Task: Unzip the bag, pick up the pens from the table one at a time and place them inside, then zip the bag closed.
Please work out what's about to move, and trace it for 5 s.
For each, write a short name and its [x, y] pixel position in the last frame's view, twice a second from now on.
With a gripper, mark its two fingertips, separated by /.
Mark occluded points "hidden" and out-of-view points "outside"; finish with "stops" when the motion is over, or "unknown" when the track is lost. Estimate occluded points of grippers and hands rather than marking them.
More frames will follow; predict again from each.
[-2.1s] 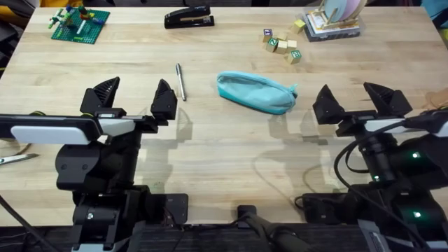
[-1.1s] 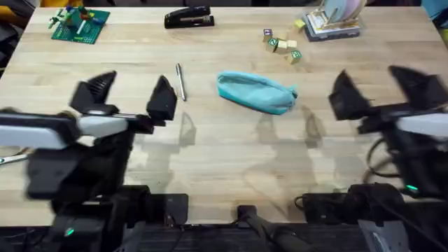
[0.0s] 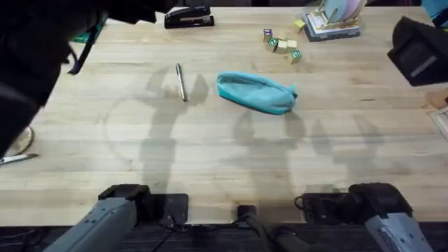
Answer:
robot's left gripper: outside [190, 1]/[219, 27] [209, 11]/[227, 46] [220, 30]/[226, 69] [234, 57]/[235, 90] [236, 65]/[236, 95] [236, 70]/[236, 89] [236, 79]/[236, 79] stops
robot's right gripper: [408, 14]/outside [405, 15]/outside [405, 15]/outside [405, 15]/outside [405, 15]/outside [400, 21]/outside [397, 25]/outside [395, 27]/outside [359, 51]/[394, 66] [330, 56]/[353, 81] [306, 67]/[327, 91]

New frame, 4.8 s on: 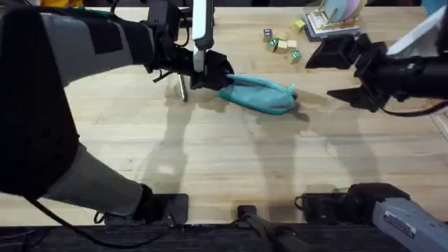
robot's right gripper: [310, 64]/[331, 90] [305, 66]/[327, 89] [291, 62]/[313, 81] [278, 75]/[300, 92] [284, 81]/[297, 90] [289, 85]/[295, 88] [290, 86]/[294, 87] [294, 82]/[294, 82] [296, 74]/[296, 74] [282, 74]/[283, 74] [250, 62]/[250, 62]

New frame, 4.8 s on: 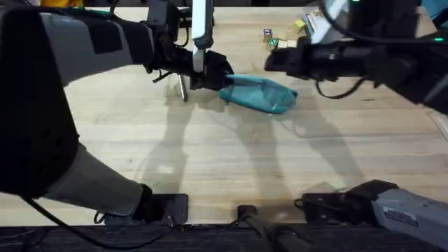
robot's right gripper: [267, 65]/[267, 65] [247, 57]/[247, 57] [287, 56]/[287, 56] [297, 71]/[329, 78] [309, 90]/[339, 108] [311, 87]/[338, 110] [295, 83]/[320, 107] [277, 88]/[301, 109] [276, 92]/[295, 107] [280, 92]/[293, 101] [286, 95]/[288, 97]

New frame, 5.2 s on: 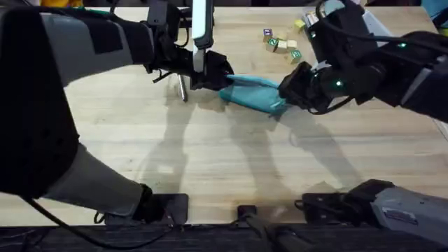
robot's left gripper: [236, 79]/[236, 79] [236, 79]/[236, 79] [236, 79]/[236, 79] [234, 79]/[234, 79] [234, 79]/[234, 79] [235, 79]/[235, 79] [235, 71]/[235, 87] [235, 65]/[235, 95] [196, 43]/[205, 79] [172, 38]/[188, 78] [172, 39]/[188, 78]
robot's right gripper: [287, 96]/[287, 96] [291, 87]/[291, 87] [280, 85]/[280, 85] [247, 67]/[247, 67] [223, 76]/[223, 76] [222, 79]/[251, 76] [259, 91]/[292, 80] [263, 92]/[297, 79] [272, 69]/[310, 55] [280, 57]/[295, 45] [287, 47]/[287, 47]

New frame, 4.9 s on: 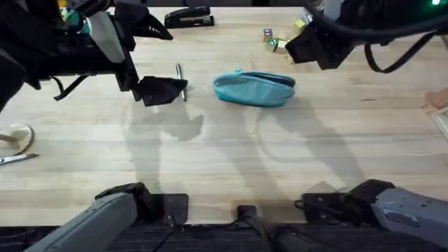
robot's left gripper: [172, 39]/[188, 78] [172, 39]/[188, 78] [173, 41]/[188, 81] [173, 42]/[188, 81] [173, 42]/[188, 81] [173, 42]/[188, 81] [173, 42]/[188, 81] [173, 42]/[188, 81] [166, 38]/[185, 73] [134, 49]/[166, 54] [137, 50]/[169, 49]
robot's right gripper: [288, 45]/[288, 45] [270, 71]/[270, 71] [261, 77]/[261, 77] [257, 81]/[257, 81] [256, 84]/[256, 84] [251, 99]/[262, 74] [257, 94]/[269, 66] [298, 94]/[321, 48] [332, 115]/[366, 69] [328, 115]/[362, 71] [318, 113]/[348, 73]

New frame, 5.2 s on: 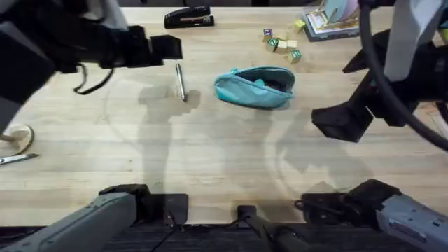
silver pen: [181, 82] [181, 82] [181, 82] [179, 83] [182, 75] [208, 38] [281, 23] [302, 52] [284, 74] [266, 88] [265, 91]
robot's left gripper: [142, 58]/[175, 54] [153, 72]/[185, 65] [161, 86]/[190, 79] [166, 87]/[184, 83] [176, 83]/[176, 83] [202, 44]/[202, 44] [276, 24]/[276, 25] [291, 57]/[291, 57] [277, 75]/[277, 75] [256, 81]/[259, 88] [254, 67]/[265, 94]
robot's right gripper: [313, 108]/[343, 69] [312, 106]/[343, 67] [312, 106]/[343, 67] [312, 106]/[343, 67] [313, 99]/[347, 60] [333, 96]/[378, 53] [337, 96]/[383, 54] stops

